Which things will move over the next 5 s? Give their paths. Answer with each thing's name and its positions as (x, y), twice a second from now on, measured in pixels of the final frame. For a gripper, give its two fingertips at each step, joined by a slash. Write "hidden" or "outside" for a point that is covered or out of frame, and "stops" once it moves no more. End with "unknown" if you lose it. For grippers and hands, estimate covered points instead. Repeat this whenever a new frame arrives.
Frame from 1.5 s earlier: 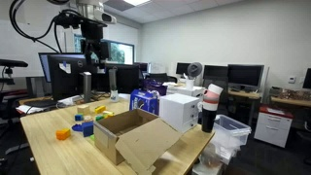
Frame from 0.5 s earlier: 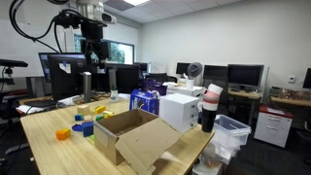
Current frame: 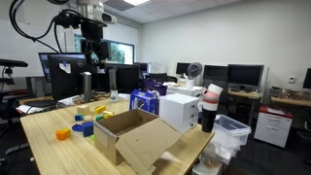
gripper: (101, 69)/(90, 66) (101, 69)/(90, 66) (101, 69)/(90, 66) (104, 73)/(93, 70) (106, 81)/(96, 79) (107, 91)/(97, 90) stops

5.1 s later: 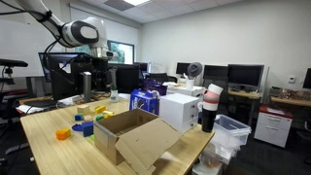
gripper: (107, 92)/(99, 90) (110, 91)/(106, 88) (110, 91)/(106, 88) (111, 91)/(113, 88) (113, 89)/(119, 86) (119, 90)/(128, 87) (125, 90)/(134, 87) (129, 90)/(137, 87) (132, 92)/(140, 88) (134, 94)/(141, 91) (133, 97)/(140, 94)

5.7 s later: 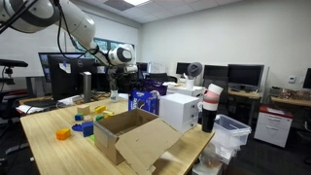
blue snack box: (143, 105) (142, 102) (140, 98) (139, 95) (135, 93) (132, 91) (127, 92) (121, 96) (115, 99) (107, 101) (108, 99)
gripper: (132, 100)/(138, 98) (133, 99)/(137, 98) (134, 93)/(134, 93) (130, 86)/(132, 86) (128, 82)/(128, 82) (123, 80)/(124, 80) (122, 82)/(123, 82) (121, 84)/(122, 84) (117, 86)/(119, 86) (112, 86)/(115, 86) (113, 85)/(115, 85)

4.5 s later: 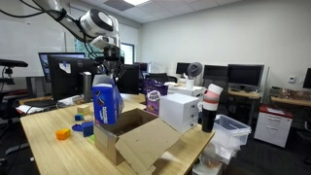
blue snack box: (107, 101) (107, 100) (112, 98) (117, 100) (122, 102) (129, 103) (129, 106) (129, 109) (129, 111) (131, 115) (131, 116)
open cardboard box: (134, 138) (134, 138) (134, 138) (134, 138) (134, 138) (134, 138) (135, 137) (137, 136) (139, 134) (140, 131) (140, 131)
gripper: (112, 86)/(115, 86) (113, 85)/(115, 85) (119, 84)/(120, 83) (125, 86)/(126, 86) (130, 88)/(131, 88) (139, 87)/(140, 87) (135, 91)/(136, 91) (134, 93)/(135, 93) (127, 94)/(136, 93) (123, 93)/(138, 91) (123, 87)/(140, 85)

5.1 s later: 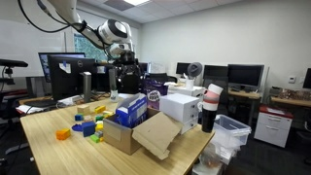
gripper: (123, 86)/(140, 83) (120, 79)/(135, 77) (117, 81)/(130, 79) (118, 82)/(127, 80) (122, 81)/(126, 79) (123, 81)/(122, 78) (119, 82)/(113, 79) (115, 84)/(106, 83) (120, 84)/(111, 85) (123, 83)/(114, 84) (123, 83)/(114, 84)

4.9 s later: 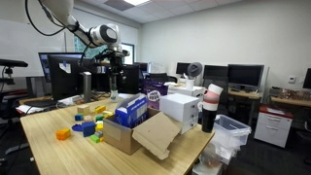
gripper: (123, 83)/(114, 84) (123, 83)/(114, 84) (127, 84)/(123, 83) (132, 84)/(131, 82) (135, 85)/(139, 83) (141, 85)/(148, 82) (146, 87)/(156, 84) (148, 89)/(158, 85) (151, 89)/(156, 88) (153, 89)/(153, 89) (151, 86)/(152, 86)

